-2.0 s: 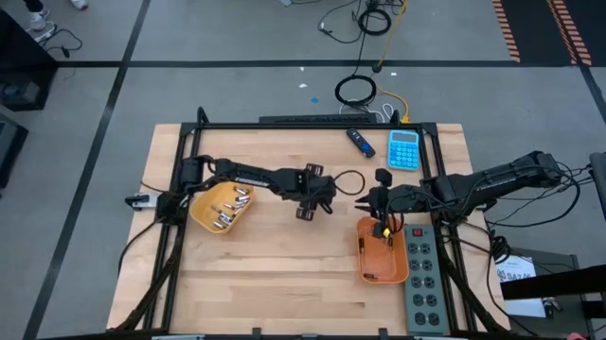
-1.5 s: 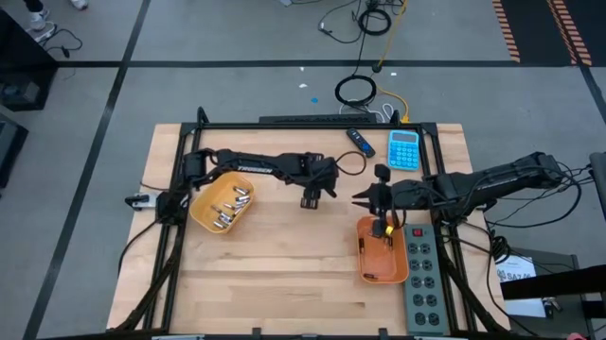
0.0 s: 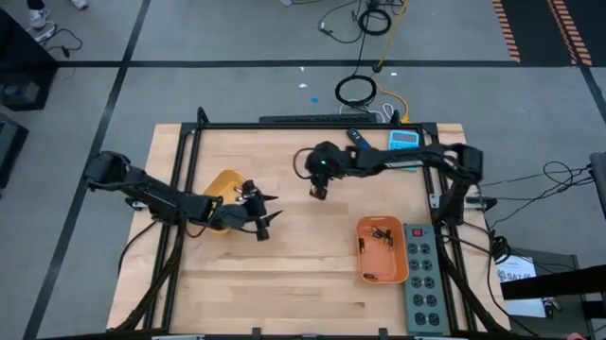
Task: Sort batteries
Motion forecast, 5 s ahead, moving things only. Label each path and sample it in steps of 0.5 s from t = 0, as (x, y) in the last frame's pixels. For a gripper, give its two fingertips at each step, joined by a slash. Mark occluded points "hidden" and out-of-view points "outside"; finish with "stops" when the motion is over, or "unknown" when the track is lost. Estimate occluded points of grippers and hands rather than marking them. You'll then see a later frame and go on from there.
robot's left gripper: (279, 197)/(283, 211) (270, 196)/(275, 208) (267, 193)/(272, 206) (266, 194)/(272, 206) (268, 196)/(273, 208) (269, 197)/(274, 209) (271, 196)/(274, 208) (283, 215)/(282, 223) (287, 219)/(285, 227) (287, 220)/(287, 222) (284, 217)/(284, 219)
robot's right gripper: (307, 177)/(310, 170) (313, 182)/(315, 175) (317, 186)/(318, 181) (324, 190)/(325, 186) (319, 191)/(320, 186) (319, 192)/(319, 191) (296, 202)/(296, 202) (288, 221)/(288, 221) (287, 223)/(287, 223) (287, 223)/(286, 221) (295, 213)/(294, 203)

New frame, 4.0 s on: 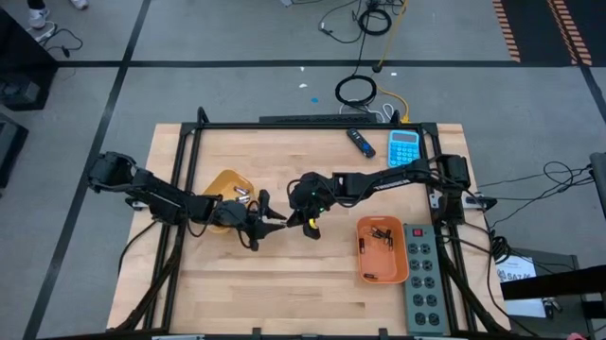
silver battery: (285, 223) (287, 220) (280, 214) (264, 208) (253, 205) (242, 203) stops
robot's left gripper: (287, 219)/(285, 227) (287, 220)/(287, 222) (284, 217)/(284, 219) (253, 197)/(253, 199) (227, 203)/(231, 208) (231, 192)/(238, 202) (235, 194)/(237, 197) (234, 193)/(234, 194) stops
robot's right gripper: (287, 223)/(287, 223) (287, 223)/(286, 221) (295, 213)/(294, 203) (326, 200)/(327, 190) (342, 204)/(345, 196) (352, 202)/(354, 193) (369, 196)/(369, 191) stops

